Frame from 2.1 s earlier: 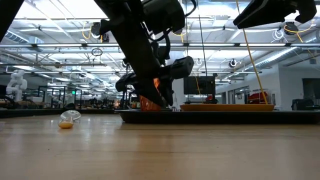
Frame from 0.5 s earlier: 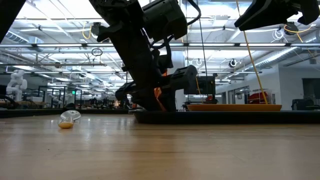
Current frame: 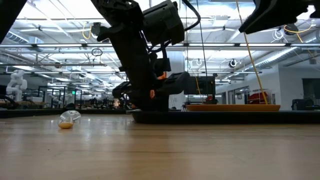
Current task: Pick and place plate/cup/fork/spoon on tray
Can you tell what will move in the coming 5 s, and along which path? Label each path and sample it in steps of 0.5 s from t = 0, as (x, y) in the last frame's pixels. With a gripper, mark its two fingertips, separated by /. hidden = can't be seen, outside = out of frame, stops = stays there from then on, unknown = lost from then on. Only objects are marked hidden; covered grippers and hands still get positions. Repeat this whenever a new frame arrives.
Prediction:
metal fork: (176, 112) (172, 112) (168, 112) (168, 112) (168, 112) (168, 112) (168, 112) (167, 112) (166, 111) (164, 107) (161, 104)
black tray: (230, 117) (221, 116) (215, 116) stops
orange plate: (233, 109) (227, 109) (222, 109) stops
translucent orange cup: (159, 92) (155, 92) (151, 93) stops
robot's left gripper: (157, 119)/(167, 120) (147, 119)/(155, 122) (148, 94)/(156, 94) (166, 96)/(175, 94) (163, 109)/(176, 108) (162, 110)/(176, 110) (164, 115)/(174, 115) (169, 115)/(170, 115) (169, 113)/(170, 113) (166, 106)/(167, 106) (163, 107)/(164, 106)
robot's right gripper: (245, 32)/(240, 30) (266, 66)/(260, 64) (304, 95)/(295, 94) (316, 100)/(307, 97) (313, 99)/(303, 96) (310, 98)/(301, 96) (309, 98)/(300, 95) (309, 98)/(300, 95) (309, 97)/(300, 95) (307, 97)/(297, 94) (292, 91)/(284, 89)

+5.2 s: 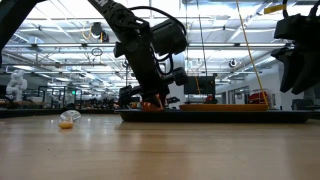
metal fork: (159, 103) (160, 108) (161, 110) (162, 112) (162, 112) (163, 112) (165, 112) (168, 112) stops
robot's left gripper: (163, 106)/(164, 105) (162, 111)/(166, 109) (164, 106)/(171, 103) (158, 95)/(164, 95) (155, 108)/(162, 107) (153, 113)/(160, 113) (157, 114)/(164, 114) (160, 113)/(167, 113) (156, 114)/(163, 114) (157, 115)/(165, 115) (162, 115)/(170, 114)
robot's right gripper: (292, 90)/(283, 88) (292, 90)/(283, 88) (293, 90)/(283, 88) (284, 85)/(277, 84) (285, 78)/(278, 78) stops

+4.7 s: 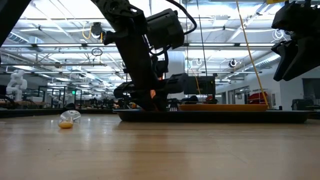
robot's left gripper: (158, 116)/(166, 115) (165, 108)/(173, 107) (167, 107)/(174, 106) (168, 110)/(175, 109) (165, 113)/(172, 113) (166, 114)/(169, 114) (168, 114)/(169, 114) (166, 112)/(167, 112) (167, 109)/(168, 109) (165, 109)/(170, 107) (166, 100)/(171, 98)

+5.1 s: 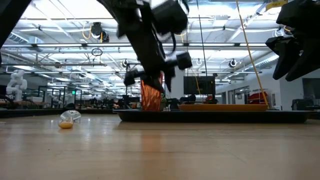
spoon with wooden handle: (68, 120) (68, 120) (68, 120) (68, 120) (68, 120) (71, 121) (70, 117) (65, 110) (80, 102) (114, 87) (144, 79)
robot's left gripper: (166, 92)/(172, 90) (134, 75)/(140, 75) (89, 90)/(96, 91) (57, 102)/(76, 103) (59, 117)/(84, 119) (69, 122)/(84, 124) (77, 120)/(81, 121) (78, 111)/(81, 112) (93, 102)/(96, 102) (123, 87)/(126, 87) (154, 78)/(156, 77)
robot's right gripper: (286, 77)/(276, 76) (276, 71)/(268, 70) (259, 59)/(253, 60) (256, 49)/(251, 53) (255, 53)/(250, 57) (256, 53)/(251, 57) (257, 53)/(251, 56) (257, 54)/(251, 57) (257, 54)/(251, 57) (257, 55)/(251, 57) (260, 44)/(253, 47)

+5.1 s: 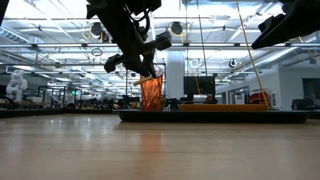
spoon with wooden handle: (148, 78) (152, 99) (154, 105) hidden hidden hidden (154, 113) (154, 113) hidden hidden hidden
robot's left gripper: (153, 78)/(156, 77) (156, 95)/(158, 94) (153, 106)/(156, 105) (152, 111)/(154, 110) (150, 112)/(156, 111) (152, 104)/(159, 103) (153, 107)/(160, 105) (147, 113)/(160, 112) (144, 115)/(157, 114) stops
robot's right gripper: (261, 44)/(254, 46) (266, 42)/(259, 45) (268, 47)/(261, 48) (271, 47)/(262, 49) (271, 47)/(262, 49) (270, 46)/(262, 49) (266, 46)/(259, 48) stops

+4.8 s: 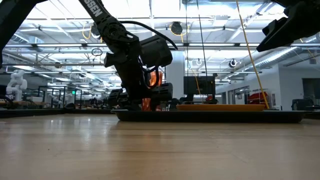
robot's left gripper: (143, 115)/(156, 113) (145, 113)/(154, 112) (147, 114)/(157, 113) (147, 115)/(156, 114) (146, 115)/(155, 114) (147, 115)/(151, 115) (148, 115)/(151, 114) (147, 115)/(149, 114) (146, 111)/(149, 110) (153, 105)/(155, 104) (143, 104)/(156, 103)
robot's right gripper: (266, 45)/(259, 48) (266, 45)/(259, 48) (266, 45)/(259, 48) (266, 44)/(259, 47) (264, 40)/(257, 43) (264, 40)/(257, 43) (264, 40)/(257, 43) (277, 40)/(266, 44) (296, 39)/(280, 42) (314, 41)/(295, 45) (314, 41)/(294, 44)

